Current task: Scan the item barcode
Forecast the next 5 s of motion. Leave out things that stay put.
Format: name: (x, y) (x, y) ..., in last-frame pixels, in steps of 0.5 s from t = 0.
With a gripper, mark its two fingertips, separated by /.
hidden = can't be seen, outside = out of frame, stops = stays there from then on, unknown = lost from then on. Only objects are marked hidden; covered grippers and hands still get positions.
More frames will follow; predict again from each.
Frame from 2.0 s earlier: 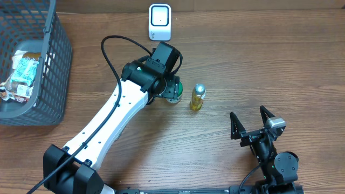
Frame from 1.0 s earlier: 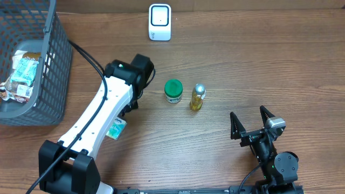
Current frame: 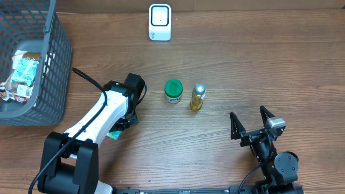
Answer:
small teal tissue pack: (115, 128) (115, 128) (115, 128) (115, 128) (116, 128) (117, 128) (126, 120) hidden (130, 114) (131, 114) (135, 112)
robot's left gripper: (116, 128)/(117, 128) (118, 128)/(119, 128) (123, 129)/(125, 128) (136, 120)/(136, 120) (105, 130)/(107, 130) (104, 138)/(105, 137) (119, 135)/(119, 135) (139, 125)/(139, 125) (113, 119)/(113, 119) (115, 119)/(115, 119) (126, 114)/(126, 114)

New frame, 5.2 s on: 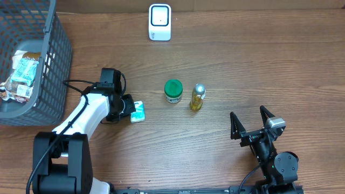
small teal tissue pack: (137, 112) (144, 110) (148, 109) (151, 109) stops
robot's left gripper: (129, 113)/(129, 113) (136, 110)/(136, 110) (140, 110)/(140, 110) (141, 110)/(142, 110) (141, 112)/(143, 111) (137, 111)/(137, 111) (136, 104)/(136, 104) (135, 105)/(135, 105) (132, 103)/(132, 103) (131, 101)/(132, 101) (126, 101)/(133, 101)

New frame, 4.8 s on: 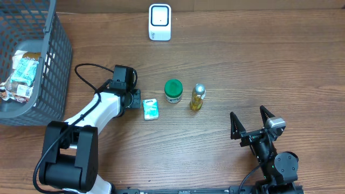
robot's left gripper: (129, 100)/(132, 100) (128, 100)/(133, 100) (137, 97)/(139, 98) (141, 99)/(144, 101) (138, 105)/(141, 105) (144, 107)/(146, 108) (147, 110)/(149, 111) (138, 75)/(144, 77) (87, 2)/(110, 8) (24, 7)/(54, 9) outside/(18, 18)

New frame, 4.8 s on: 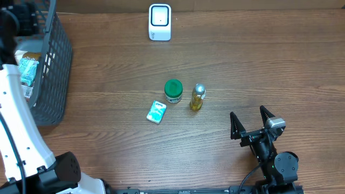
beige and brown snack bag: (20, 77) (20, 77) (20, 77) (20, 77) (20, 77) (21, 77) (13, 58) (3, 36) (50, 37) (94, 58) (128, 79)
teal wrapped packet: (25, 71) (25, 71) (25, 71) (25, 71) (25, 71) (25, 70) hidden hidden (54, 26) (88, 47) (125, 71)
robot's left gripper: outside/(25, 11) outside/(29, 35) outside/(16, 53) (5, 78)/(31, 72) (9, 78)/(35, 73) (19, 83)/(35, 81) (22, 79)/(30, 77) outside (39, 42)/(51, 40) (98, 67)/(107, 67) (120, 86)/(128, 85)

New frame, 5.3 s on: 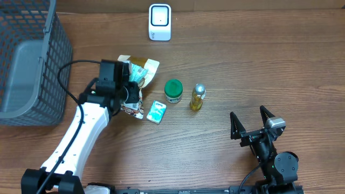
beige and brown snack bag: (135, 86) (145, 91) (150, 93) (151, 94) (150, 95) (148, 96) (147, 97) (147, 97) (140, 96) (135, 94) (134, 94)
teal wrapped packet: (135, 78) (144, 83) (149, 87) (149, 88) (149, 89) (147, 91) (146, 93) (146, 93) (141, 91) (136, 89) (136, 89)
robot's left gripper: (128, 91)/(136, 90) (141, 95)/(149, 95) (144, 99)/(151, 98) (143, 99)/(152, 98) (140, 100)/(157, 98) (138, 102)/(161, 99) (136, 83)/(160, 83) (133, 93)/(157, 94) (121, 101)/(146, 103) (116, 95)/(142, 98) (131, 73)/(159, 75)

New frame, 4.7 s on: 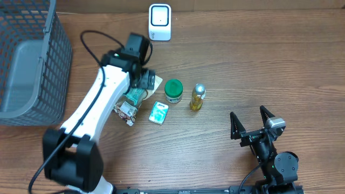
yellow bottle with silver cap: (198, 98) (198, 98) (198, 98) (198, 98) (198, 98) (198, 98) (198, 98) (198, 98) (198, 98) (197, 94) (195, 88)
robot's left gripper: (120, 80)/(147, 82) (144, 73)/(170, 77) (174, 80)/(200, 90) (183, 85)/(209, 95) (185, 92)/(210, 101) (187, 90)/(210, 98) (190, 92)/(209, 99) (188, 90)/(205, 96) (190, 92)/(203, 96) (190, 91)/(199, 94) (176, 80)/(184, 82)

